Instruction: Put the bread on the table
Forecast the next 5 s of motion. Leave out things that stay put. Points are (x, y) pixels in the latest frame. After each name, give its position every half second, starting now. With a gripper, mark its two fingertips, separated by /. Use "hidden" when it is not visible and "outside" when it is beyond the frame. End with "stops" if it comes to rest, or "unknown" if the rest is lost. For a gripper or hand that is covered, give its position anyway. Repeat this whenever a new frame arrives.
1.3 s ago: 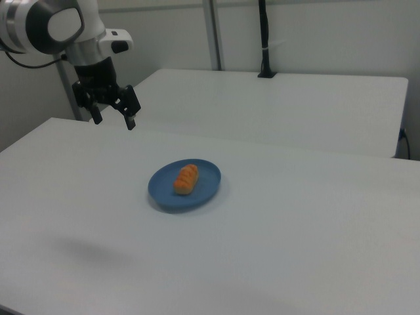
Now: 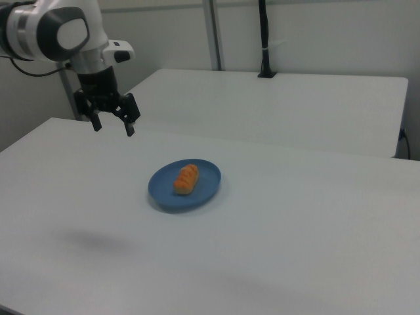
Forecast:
golden bread roll: (186, 179) (186, 179) (186, 179) (186, 179) (186, 179) (184, 173) (179, 159) (164, 152) (134, 155) (126, 182) (122, 214)
gripper: (129, 134)/(99, 130) (162, 137)/(133, 133) (186, 158)/(159, 155) (198, 170)/(172, 166) (201, 179)/(176, 176) (196, 184)/(180, 183) (194, 174)/(181, 173) (176, 147)/(162, 147) (146, 155)/(131, 155) (124, 194)/(107, 193) (127, 230)/(110, 229)

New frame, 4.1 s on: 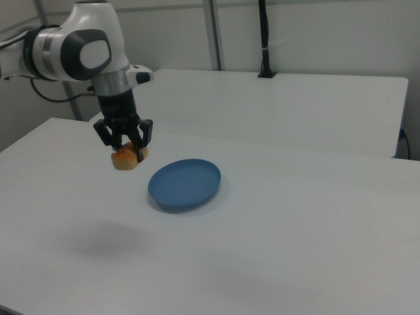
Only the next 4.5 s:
golden bread roll: (129, 156) (125, 187) (121, 219) (120, 241) (123, 249) stops
gripper: (141, 159)/(125, 159) (124, 200)/(107, 199) (128, 233)/(111, 232) (132, 245)/(116, 244) (135, 250)/(114, 248) (137, 233)/(109, 227) (129, 172)/(102, 165) (120, 124)/(93, 117) (123, 120)/(92, 117) (124, 120)/(92, 117)

